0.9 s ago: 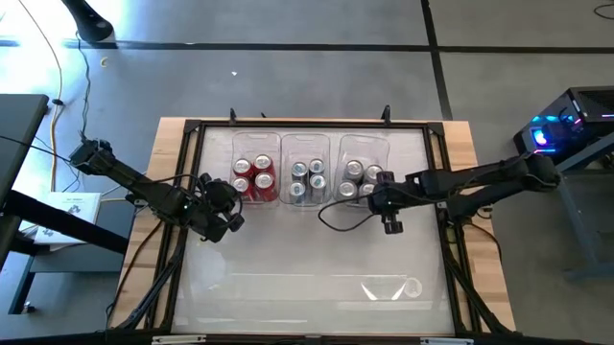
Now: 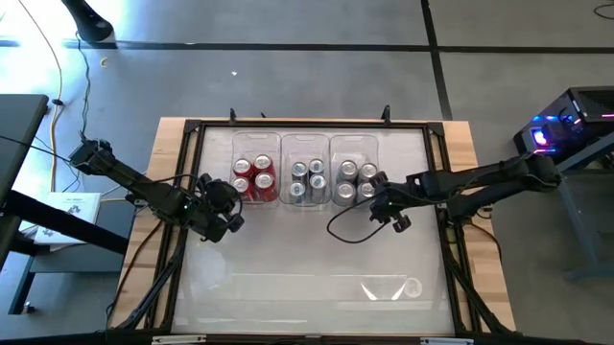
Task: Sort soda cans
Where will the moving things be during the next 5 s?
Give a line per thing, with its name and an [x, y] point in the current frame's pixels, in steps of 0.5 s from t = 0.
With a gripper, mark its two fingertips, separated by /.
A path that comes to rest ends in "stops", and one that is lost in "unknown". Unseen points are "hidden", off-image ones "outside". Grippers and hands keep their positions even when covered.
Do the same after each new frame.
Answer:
robot's left gripper: [242, 193]/[242, 193] [242, 194]/[242, 194] [246, 196]/[246, 196] [241, 199]/[241, 199] [237, 187]/[237, 187] [239, 195]/[239, 195] [243, 193]/[243, 193] [244, 193]/[244, 193] [242, 208]/[242, 208] [242, 201]/[242, 201] [242, 198]/[242, 198]
robot's right gripper: [373, 206]/[373, 205] [371, 209]/[368, 199] [380, 211]/[378, 199] [391, 220]/[390, 217] [400, 223]/[400, 223] [398, 225]/[398, 225] [395, 227]/[395, 227] [391, 224]/[391, 224] [390, 224]/[390, 224] [388, 213]/[388, 213] [388, 213]/[388, 213]

